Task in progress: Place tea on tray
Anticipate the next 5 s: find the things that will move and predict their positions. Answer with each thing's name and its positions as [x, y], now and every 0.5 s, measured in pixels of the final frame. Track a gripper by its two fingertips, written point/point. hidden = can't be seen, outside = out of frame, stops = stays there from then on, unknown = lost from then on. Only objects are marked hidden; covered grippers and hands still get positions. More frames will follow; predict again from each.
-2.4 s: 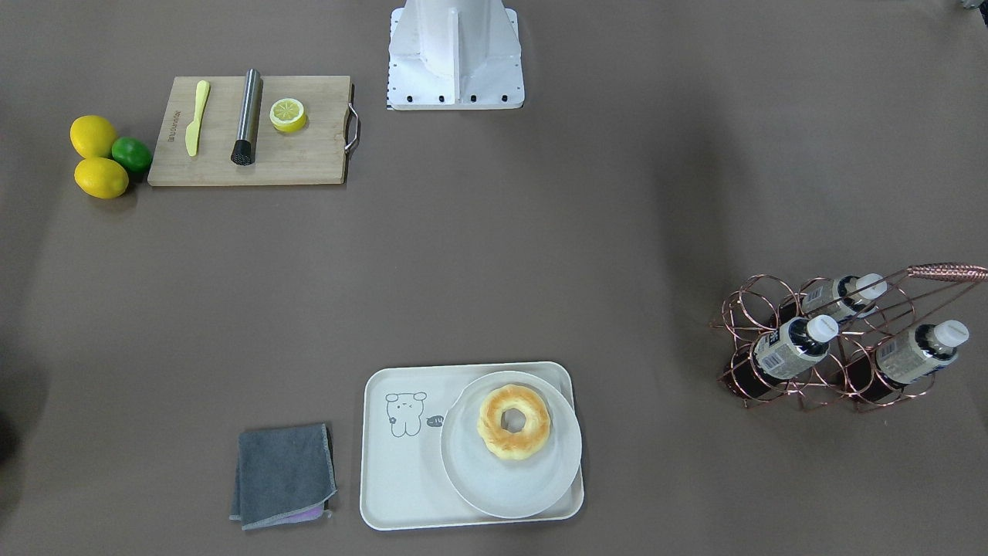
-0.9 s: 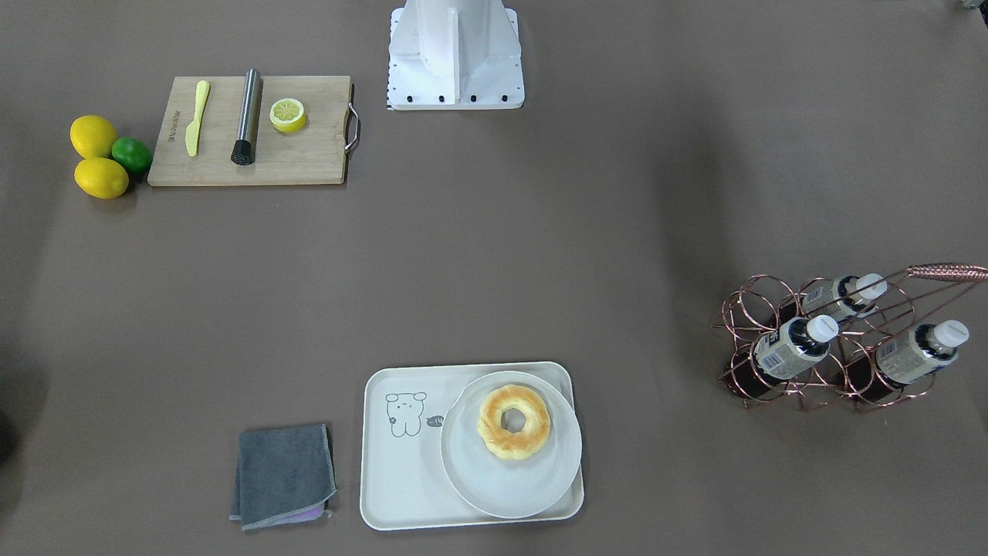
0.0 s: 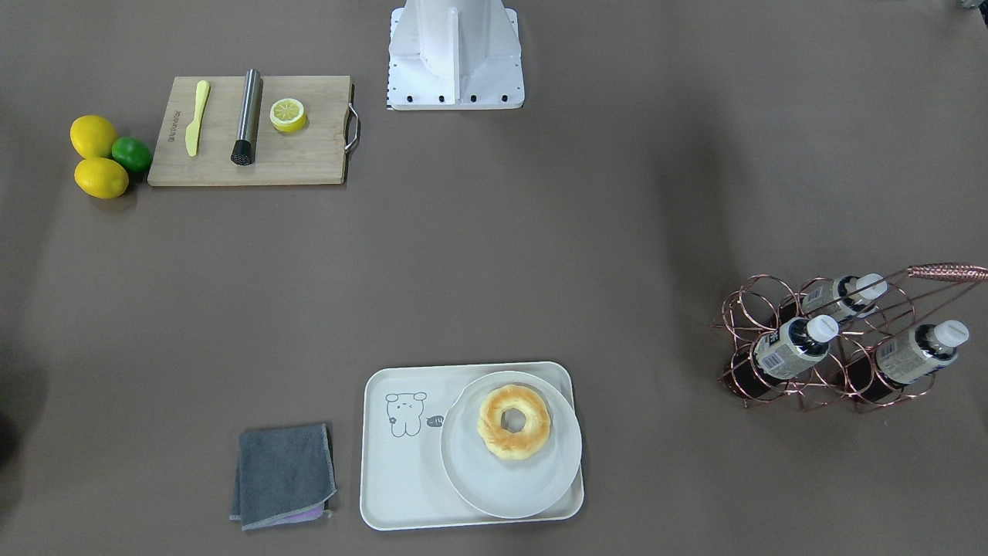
robot's left gripper: outside outside outside outside outside outside [974, 245]/[904, 222] [901, 242]/[839, 225] [902, 273]/[838, 258] [897, 293]/[831, 279] [890, 295]/[832, 283]

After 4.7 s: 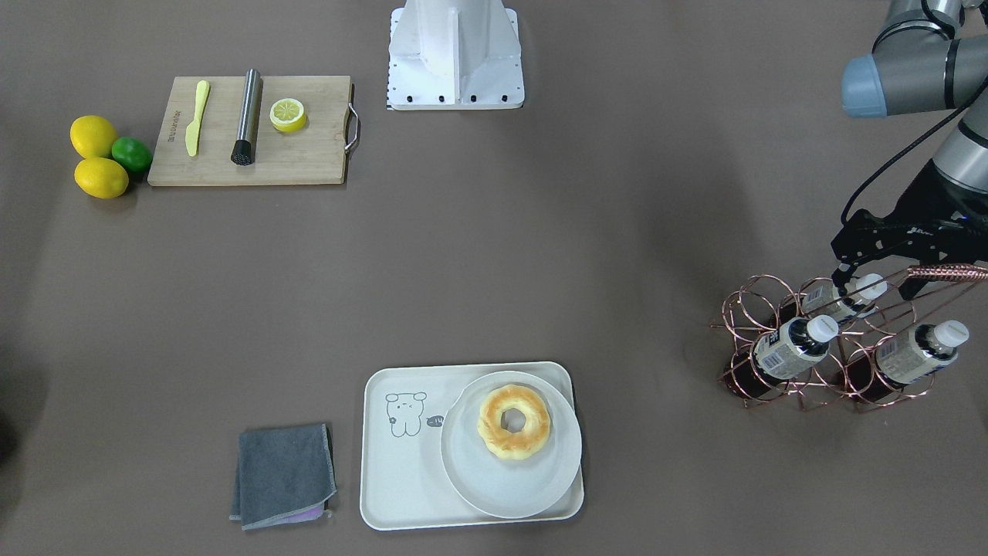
tea bottle with white cap: [824, 304] [824, 304] [827, 302] [832, 298] [841, 292] [868, 279] [842, 242] [811, 201] [770, 166] [692, 153] [617, 150]
robot's left gripper: [894, 295]/[831, 282] [889, 294]/[832, 282] [876, 293]/[841, 286] [871, 291]/[848, 286] [898, 280]/[876, 274] [938, 261]/[914, 256] [962, 224]/[937, 217] [928, 155]/[902, 148] [838, 126]/[812, 119] [756, 96]/[728, 91] [655, 114]/[627, 112]

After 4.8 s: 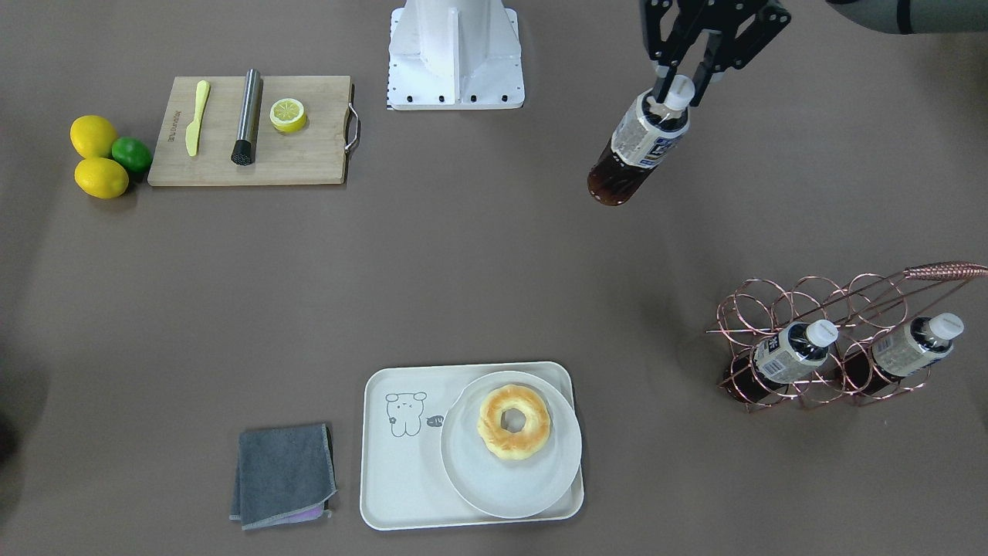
tea bottle with white cap: [639, 145] [572, 160] [506, 175] [479, 189] [471, 198] [464, 208] stops
robot's left gripper: [688, 106]/[660, 102] [602, 125]/[575, 124] [525, 141]/[499, 140] [482, 164]/[458, 163] [477, 180]/[455, 179] [483, 185]/[457, 183] [498, 170]/[435, 163] [536, 160]/[472, 151] [616, 183]/[551, 177] [752, 182]/[684, 176] [925, 178]/[847, 169]

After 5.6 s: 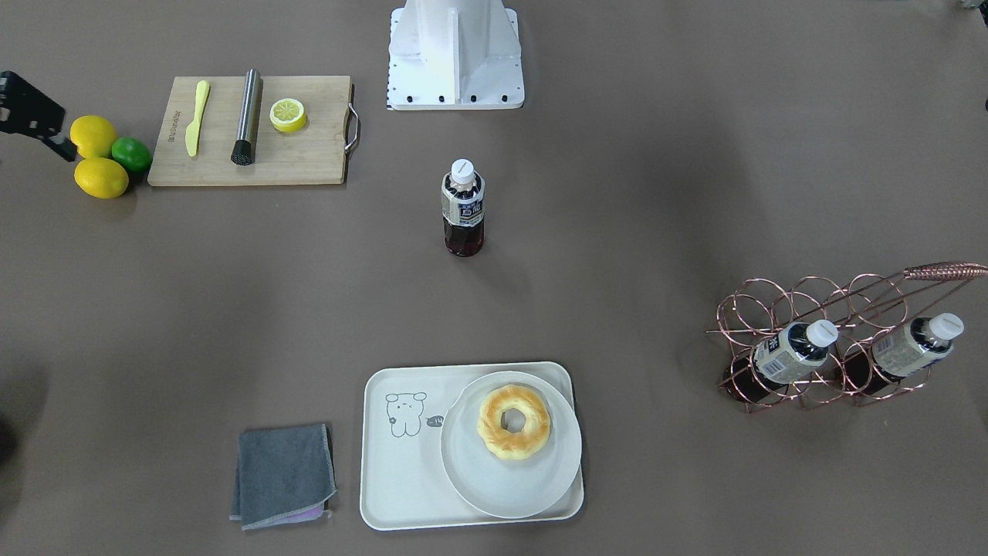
tea bottle with white cap: [463, 208] [463, 208] [463, 208] [463, 208] [463, 208] [463, 209] [461, 209] [459, 212] [455, 221] [440, 259] [408, 343]
robot's right gripper: [81, 159]/[9, 172] [281, 157]/[214, 159] [395, 151]/[328, 150] [463, 154]/[396, 153] [475, 167]/[410, 165] [483, 170]/[420, 170] [479, 177]/[434, 177] [468, 181]/[446, 181] [469, 183]/[445, 183] [420, 239]/[393, 237] [373, 356]/[342, 354]

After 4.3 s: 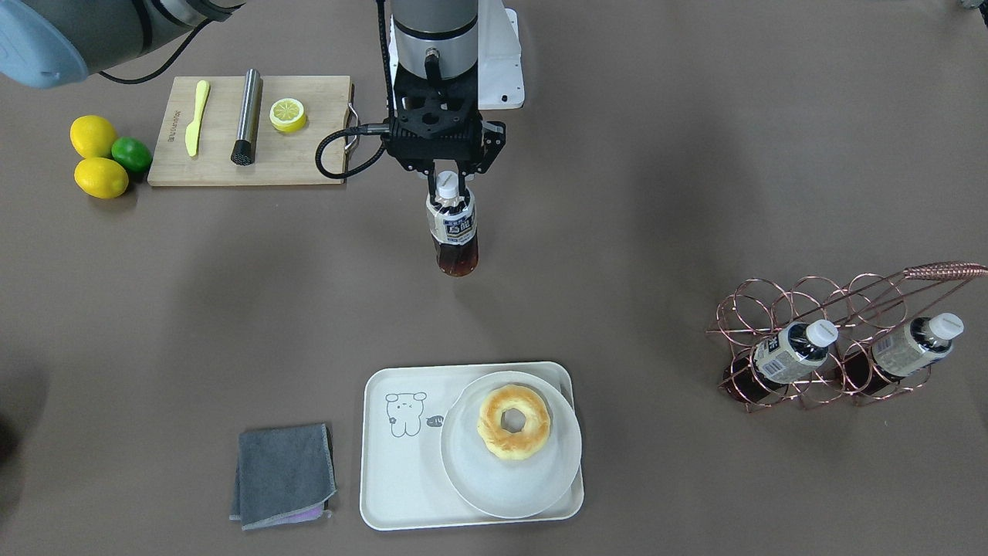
tea bottle with white cap: [452, 226] [421, 309] [390, 393] [381, 425] [388, 421] [394, 416] stops
robot's right gripper: [448, 206]/[423, 206] [382, 309]/[353, 307] [369, 401]/[338, 399] [390, 408]/[361, 406] [395, 404]/[367, 403] [400, 406]/[365, 404] [428, 399]/[348, 393] [413, 295]/[326, 288] [256, 214]/[167, 209] [65, 252]/outside outside

